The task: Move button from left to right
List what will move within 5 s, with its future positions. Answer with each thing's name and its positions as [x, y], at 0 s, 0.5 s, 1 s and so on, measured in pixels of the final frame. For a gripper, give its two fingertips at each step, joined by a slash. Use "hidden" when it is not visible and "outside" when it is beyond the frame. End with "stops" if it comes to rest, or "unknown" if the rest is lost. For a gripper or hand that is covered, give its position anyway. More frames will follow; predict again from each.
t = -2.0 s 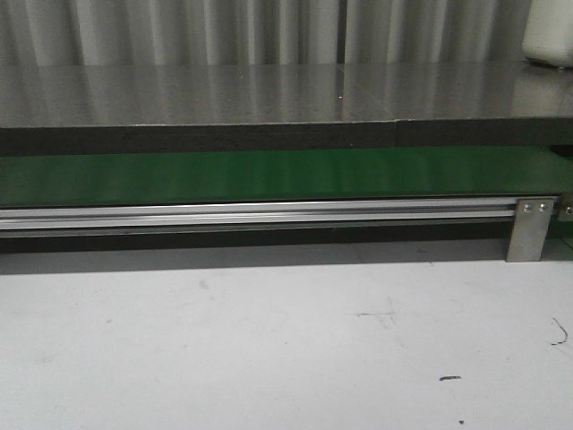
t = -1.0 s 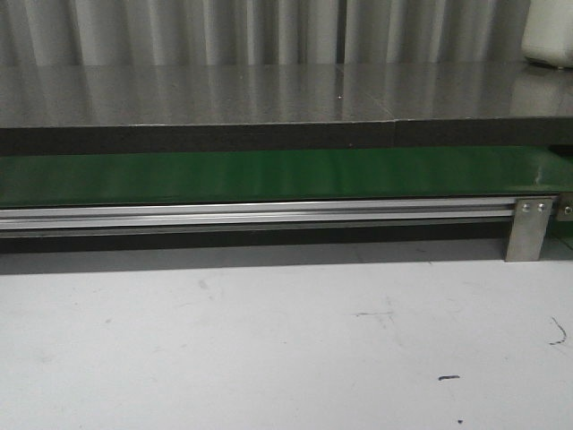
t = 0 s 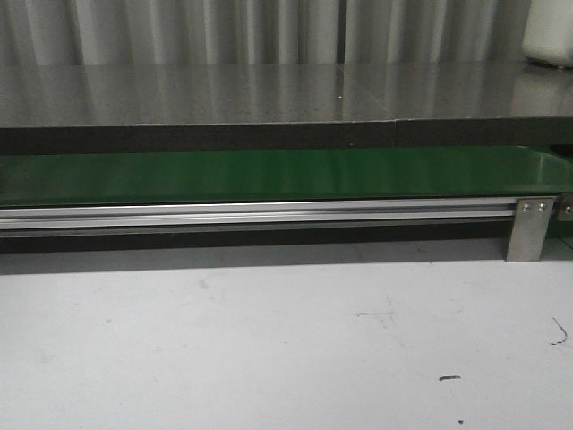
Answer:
black push button with orange cap: hidden [0, 167] [26, 168] [63, 168] [102, 168] [142, 167] [181, 166] [220, 165] [259, 164] [297, 163] [334, 162]

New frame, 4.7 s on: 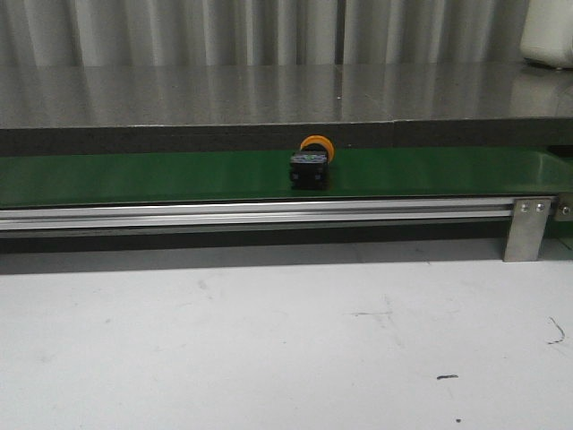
black push button with orange cap: [312, 163] [349, 162] [387, 160] [425, 159] [462, 158] [496, 150] [520, 132] hidden hidden hidden hidden
black robot gripper: outside outside outside outside [457, 124]/[524, 120] [463, 166]/[515, 160] [491, 145]/[536, 142] outside outside outside outside

